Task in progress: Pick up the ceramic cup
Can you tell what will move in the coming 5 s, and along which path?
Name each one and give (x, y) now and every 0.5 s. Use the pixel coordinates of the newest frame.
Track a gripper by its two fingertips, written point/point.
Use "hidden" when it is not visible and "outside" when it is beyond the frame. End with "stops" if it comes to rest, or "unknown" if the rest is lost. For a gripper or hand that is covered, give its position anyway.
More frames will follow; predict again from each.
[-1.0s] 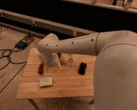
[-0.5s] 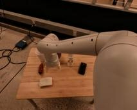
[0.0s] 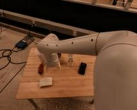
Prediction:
robot's right gripper: (48, 73)/(61, 71) (48, 73)/(61, 71) (48, 73)/(61, 71) (46, 73)/(60, 71) (35, 72)/(48, 69) (30, 67)/(43, 64) (27, 65)/(39, 61) (23, 64)/(34, 59) (25, 63)/(36, 57) (25, 60)/(36, 55) (26, 59)/(37, 53)

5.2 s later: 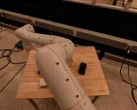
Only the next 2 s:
robot's right gripper: (27, 58)/(37, 53) (30, 58)/(40, 53) (33, 60)/(42, 55) (35, 60)/(38, 58) (32, 57)/(35, 55)

